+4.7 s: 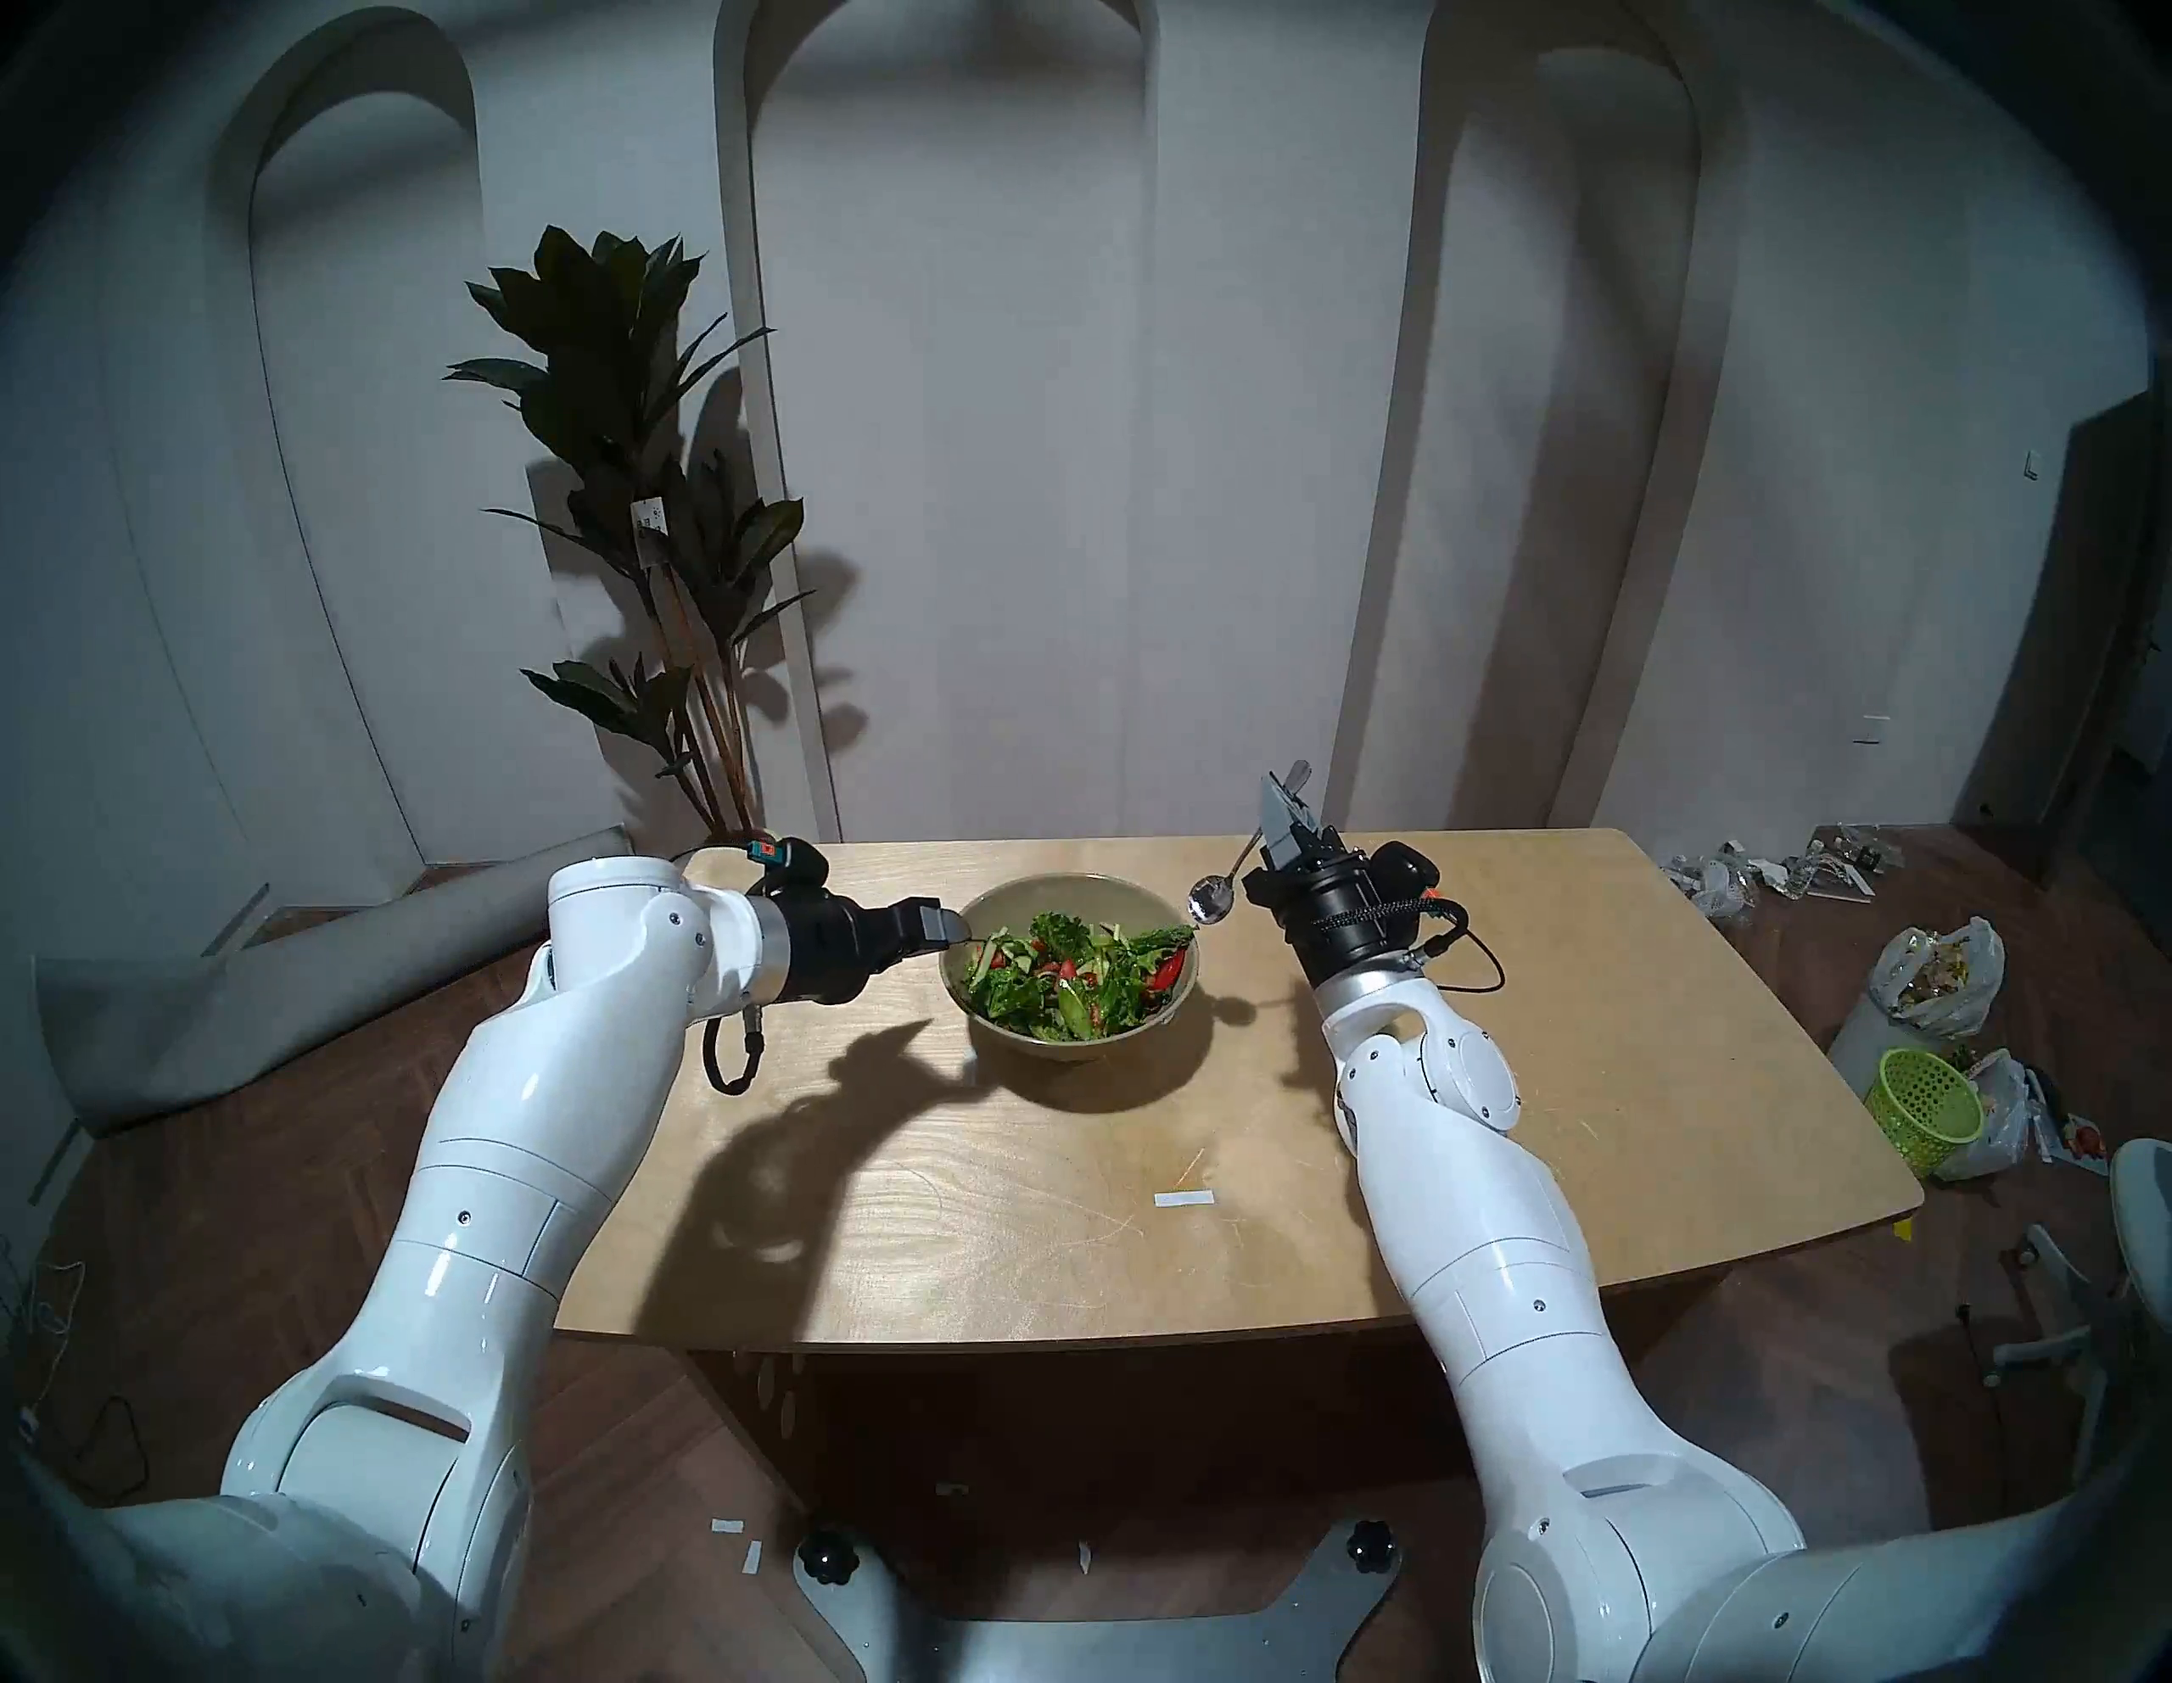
green bowl of salad: (1069, 967) (1069, 967) (1069, 968) (1072, 976) (1073, 980) (1070, 989) (1084, 980) (1097, 972) (1111, 970) (1128, 970) (1138, 975)
metal spoon: (1245, 848) (1222, 842) (1201, 830) (1192, 813) (1185, 814) (1193, 806) (1148, 810) (1118, 825) (1122, 835) (1133, 827) (1144, 818)
robot's left gripper: (900, 956)/(966, 933) (906, 979)/(973, 960) (915, 995)/(982, 975) (936, 980)/(977, 967) (953, 978)/(982, 969) (967, 973)/(970, 972) (979, 969)/(981, 968) (998, 967)/(1000, 966) (1005, 965)/(1007, 964) (1025, 982)/(1032, 981) (1027, 974)/(1038, 974)
robot's right gripper: (1264, 783)/(1262, 782) (1236, 779)/(1234, 778) (1212, 767)/(1210, 767) (1205, 746)/(1202, 746) (1193, 757)/(1190, 757) (1198, 743)/(1195, 743) (1136, 734)/(1134, 734) (1099, 768)/(1097, 769) (1103, 782)/(1101, 783) (1120, 774)/(1118, 774) (1127, 753)/(1125, 753)

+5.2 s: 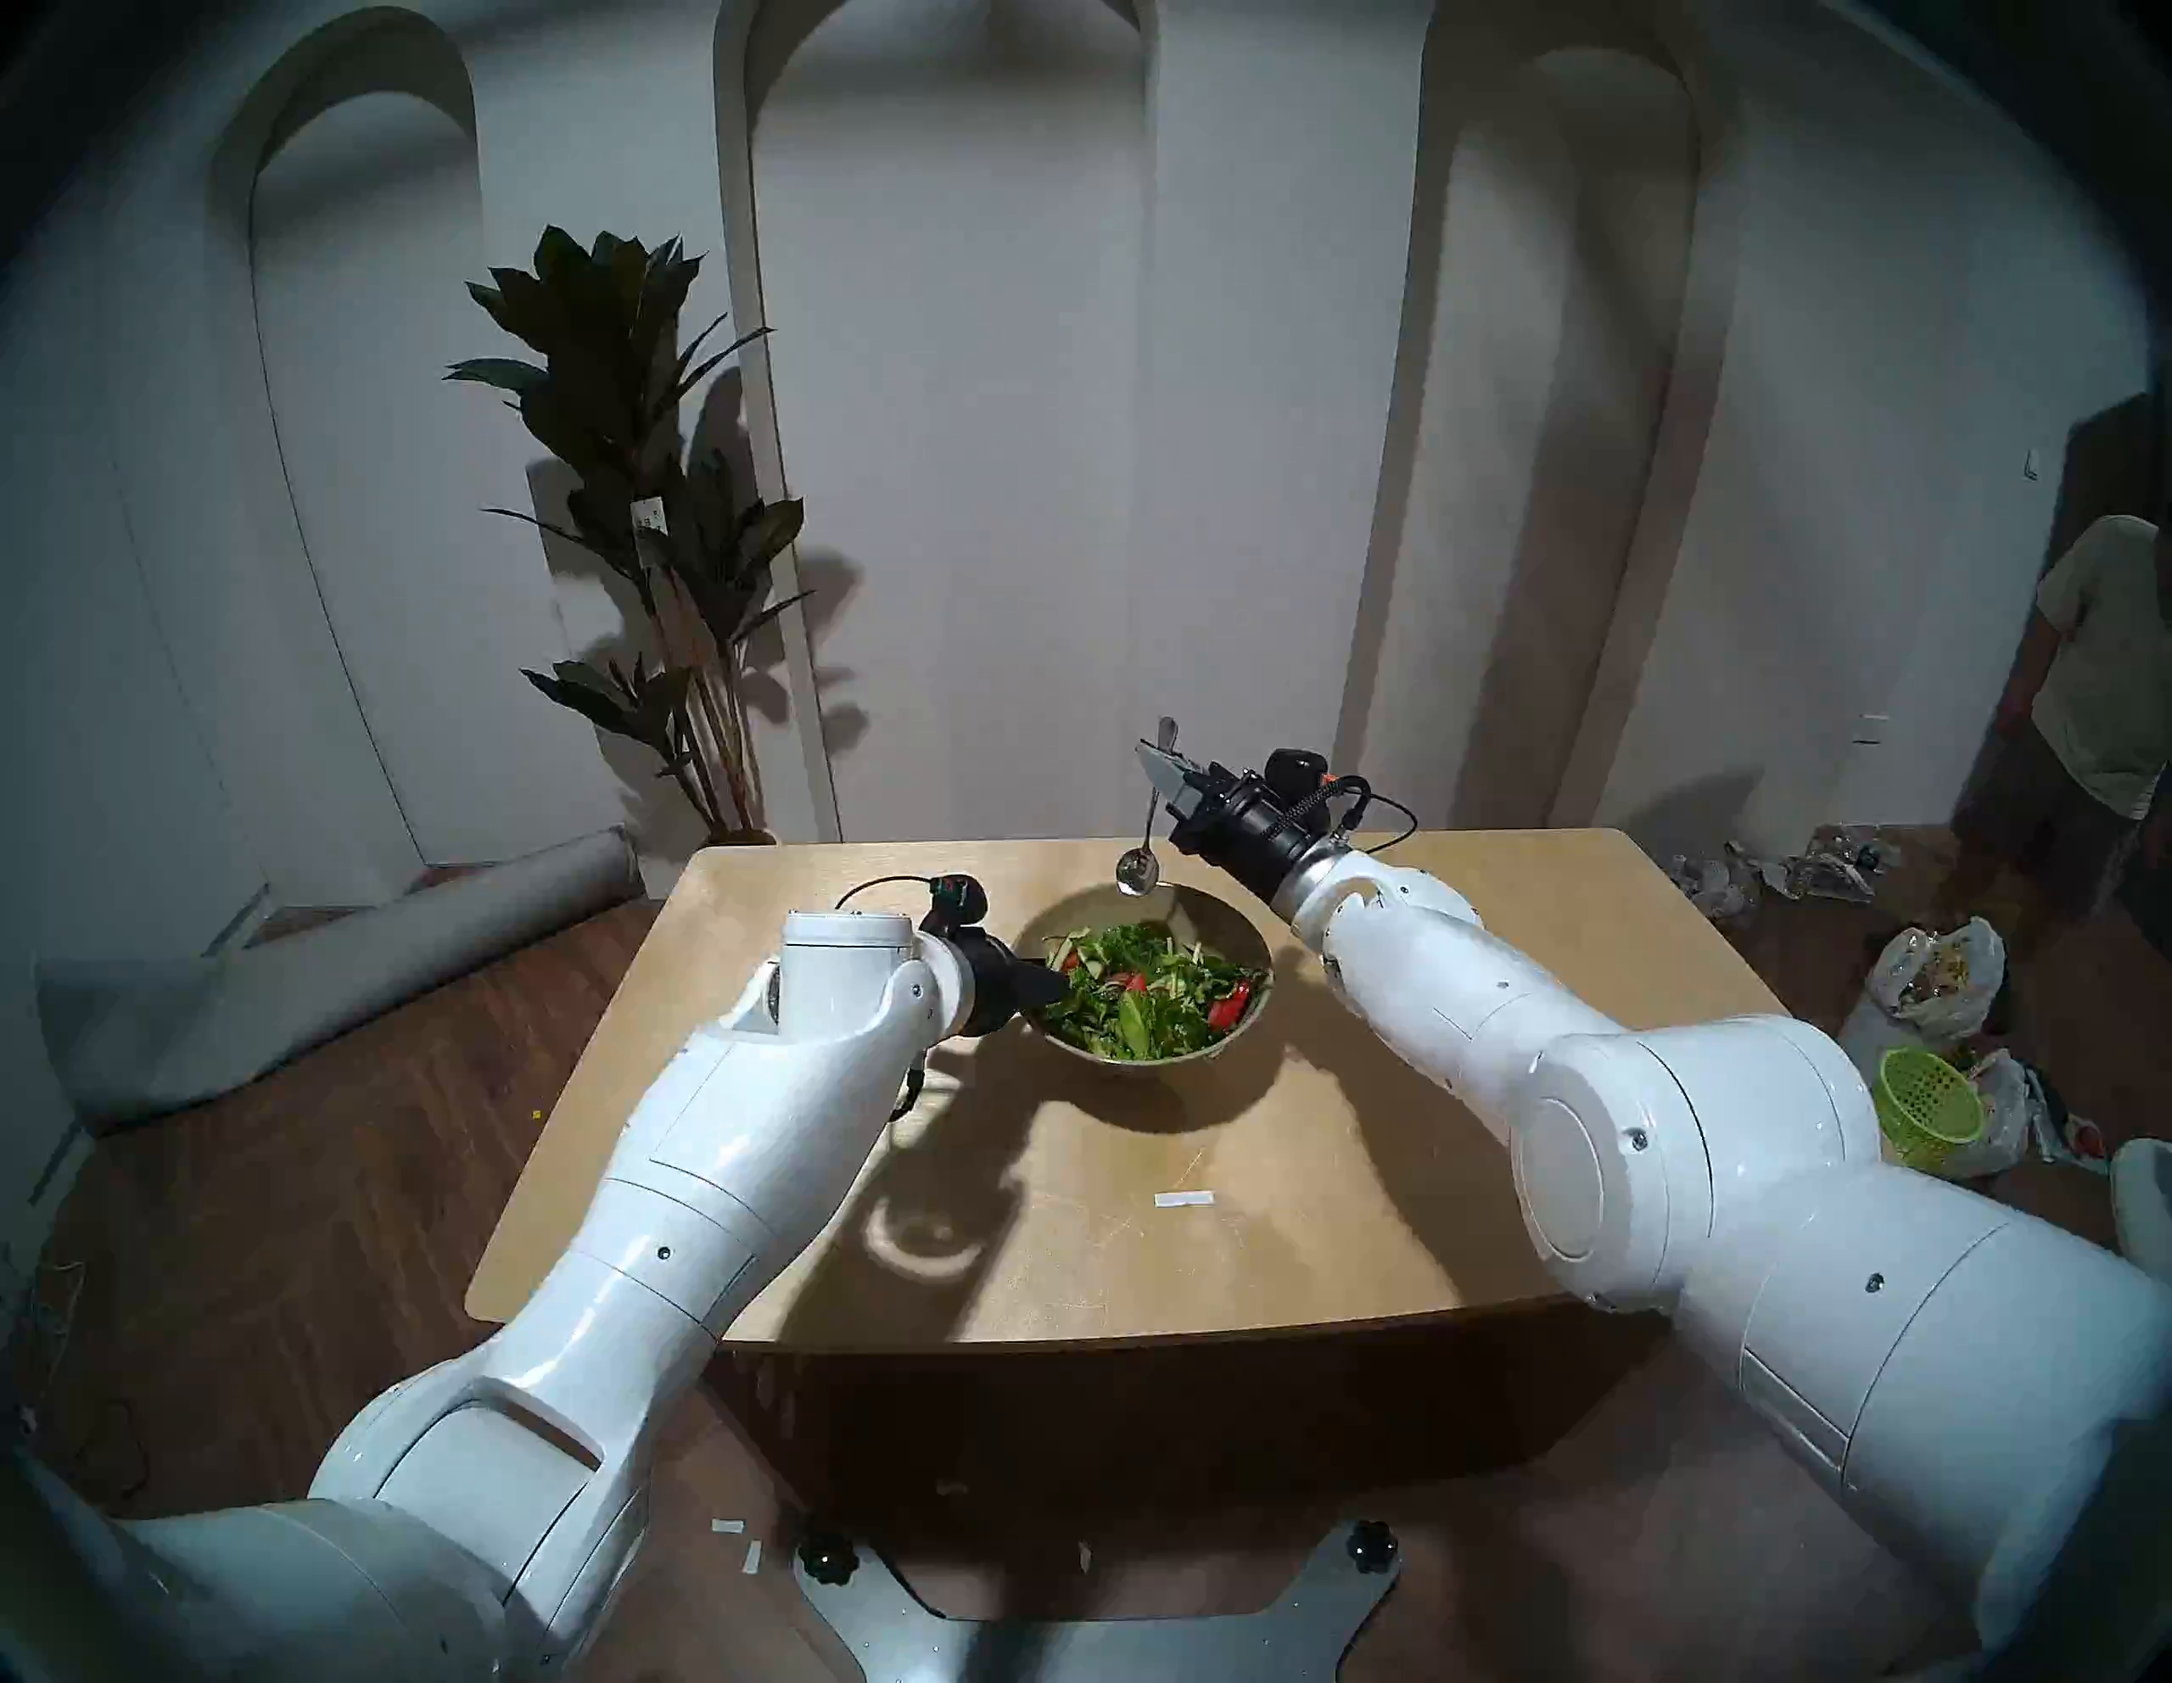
metal spoon: (1147, 814) (1161, 808) (1165, 799) (1159, 815) (1161, 846) (1188, 863) (1189, 894) (1158, 918) (1136, 905) (1162, 903) (1215, 953)
white plastic trash bag: (1934, 981) (1934, 981) (1934, 981) (1934, 981) (1937, 982) (1947, 981) (1953, 957) (1950, 933) (1945, 937) (1946, 911) (1958, 872)
white trash bin: (1890, 1038) (1890, 1038) (1890, 1038) (1890, 1038) (1890, 1038) (1889, 1032) (1884, 1011) (1877, 989) (1872, 979) (1869, 970) (1867, 953)
hand on the left: (2006, 733)/(1995, 740) (1982, 797)/(1972, 808) (1933, 907)/(1916, 915) (1917, 920)/(1901, 927) (1909, 916)/(1896, 923) (1915, 907)/(1902, 912) (1933, 872)/(1919, 877) (1953, 852)/(1941, 859) (1942, 877)/(1929, 884) (1889, 884)/(1872, 891) (1870, 872)/(1853, 879)
hand on the right: outside (2084, 889)/(2084, 903) (2018, 944)/(2021, 961) (1998, 931)/(2003, 947) (2011, 934)/(2017, 947) (2024, 924)/(2032, 935) (2021, 883)/(2031, 892) (1998, 855)/(2006, 865) (1966, 854)/(1974, 867) (1968, 823)/(1978, 833) (2009, 784)/(2019, 794)
robot's left gripper: (1023, 976)/(1034, 976) (980, 982)/(1062, 988) (1030, 983)/(1036, 983) stops
robot's right gripper: (1135, 751)/(1134, 752) (1152, 745)/(1150, 745) (1156, 734)/(1155, 734) (1152, 750)/(1151, 750) (1137, 801)/(1136, 801) (1175, 788)/(1173, 789) (1165, 839)/(1163, 840) (1115, 867)/(1113, 868) (1084, 841)/(1083, 842) (1164, 802)/(1163, 803) (1190, 894)/(1189, 895)

